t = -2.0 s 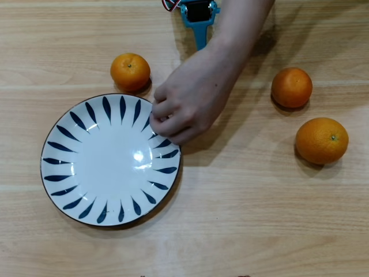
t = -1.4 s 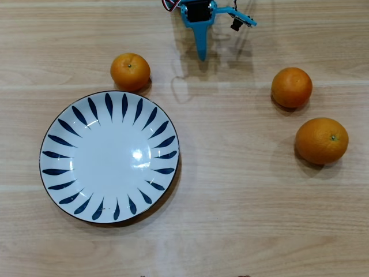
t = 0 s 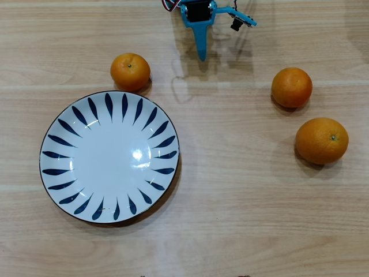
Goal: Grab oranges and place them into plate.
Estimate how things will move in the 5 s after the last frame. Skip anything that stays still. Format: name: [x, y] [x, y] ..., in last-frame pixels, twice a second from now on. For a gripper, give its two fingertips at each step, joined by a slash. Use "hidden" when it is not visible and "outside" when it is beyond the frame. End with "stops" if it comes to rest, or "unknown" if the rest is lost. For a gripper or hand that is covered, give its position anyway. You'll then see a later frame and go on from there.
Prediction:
gripper: [201, 63]/[201, 63] [201, 63]/[201, 63] [201, 63]/[201, 63] [145, 15]/[145, 15] [145, 28]/[133, 27] [152, 33]/[116, 29] [157, 58]/[125, 53] [149, 72]/[120, 66] [145, 73]/[115, 68] [146, 74]/[124, 70] [138, 68]/[116, 65]

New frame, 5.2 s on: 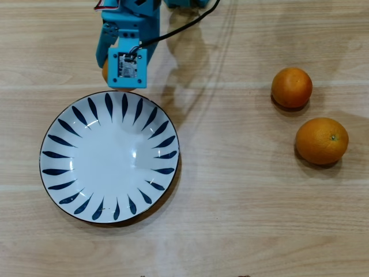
small orange: [123, 70] [122, 106] [123, 132] [138, 121] stops
reddish orange: [292, 88] [292, 88] [292, 88] [292, 88] [292, 88] [292, 88] [292, 88] [292, 89] [272, 95] [174, 117] [92, 132]
gripper: [140, 74]/[115, 71] [158, 115]/[129, 114] [176, 89]/[134, 91] [265, 65]/[244, 71] [299, 58]/[256, 65] [319, 76]/[278, 83] [311, 82]/[277, 86] [309, 83]/[286, 85] [295, 89]/[270, 93] [186, 118]/[157, 120] [105, 140]/[75, 136]

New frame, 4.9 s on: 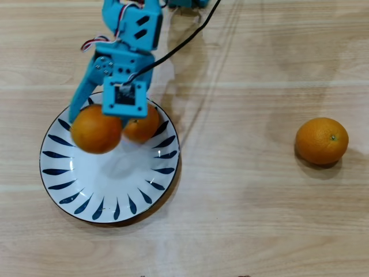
reddish orange: [96, 129] [74, 145] [83, 150] stops
large orange: [322, 141] [322, 141] [322, 141] [322, 141] [322, 141] [322, 141] [289, 136] [236, 128] [191, 133] [161, 157] [130, 182]
gripper: [116, 135]/[85, 131] [91, 140]/[52, 134] [149, 145]/[122, 146] [333, 97]/[314, 107] [365, 116]/[324, 139] [348, 137]/[311, 156] [348, 142]/[320, 155] [314, 140]/[285, 153] [180, 133]/[141, 135] [147, 176]/[110, 173] [143, 174]/[86, 168]

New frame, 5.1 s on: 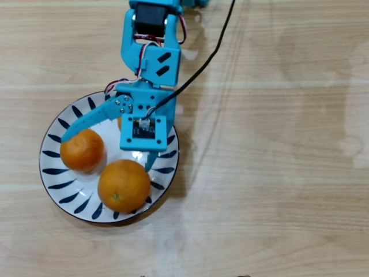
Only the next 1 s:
large orange: [124, 186] [110, 189] [97, 191]
gripper: [143, 173]/[84, 167] [166, 119]/[150, 119] [191, 60]/[191, 60]

